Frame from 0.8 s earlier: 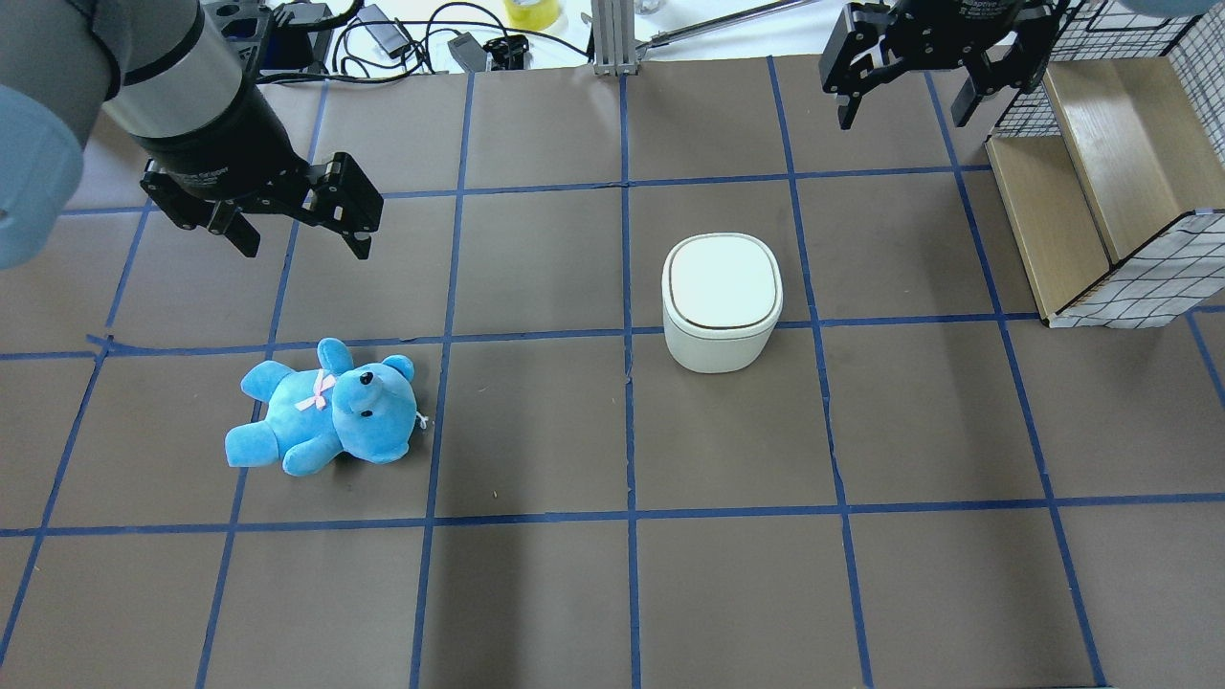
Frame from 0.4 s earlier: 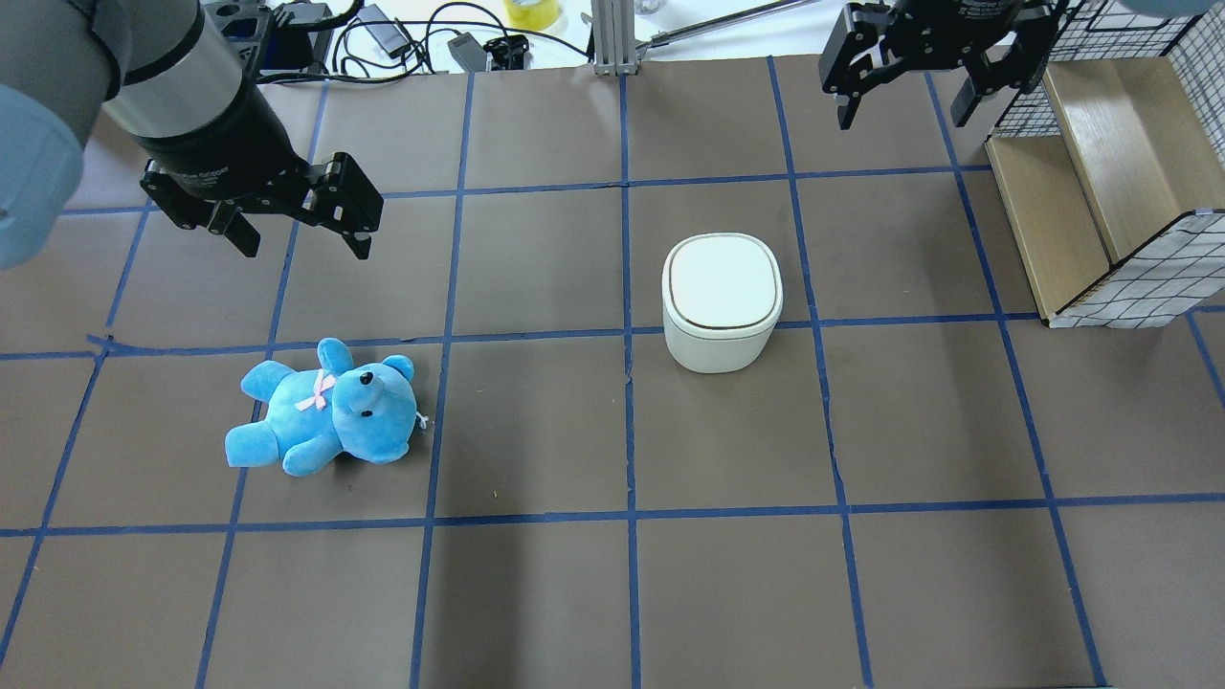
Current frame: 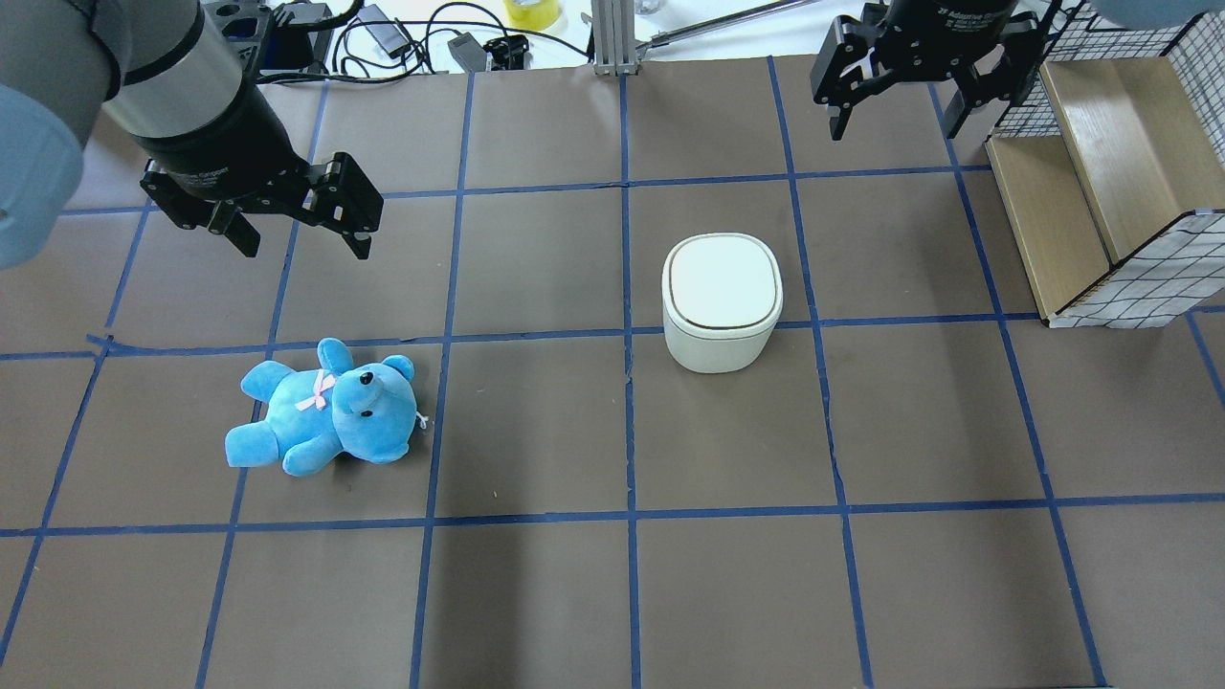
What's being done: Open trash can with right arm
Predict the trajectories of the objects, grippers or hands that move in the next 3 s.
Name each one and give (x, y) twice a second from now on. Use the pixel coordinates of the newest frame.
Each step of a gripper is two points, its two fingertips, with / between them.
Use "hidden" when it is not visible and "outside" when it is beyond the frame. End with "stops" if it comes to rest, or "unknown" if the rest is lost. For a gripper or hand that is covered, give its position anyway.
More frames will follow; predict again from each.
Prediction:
robot's right gripper: (838, 134)/(943, 132) (793, 182)/(845, 180) (771, 248)/(771, 248) (764, 283)/(764, 283) (763, 284)/(763, 284) (764, 200)/(822, 198) (835, 121)/(942, 119)

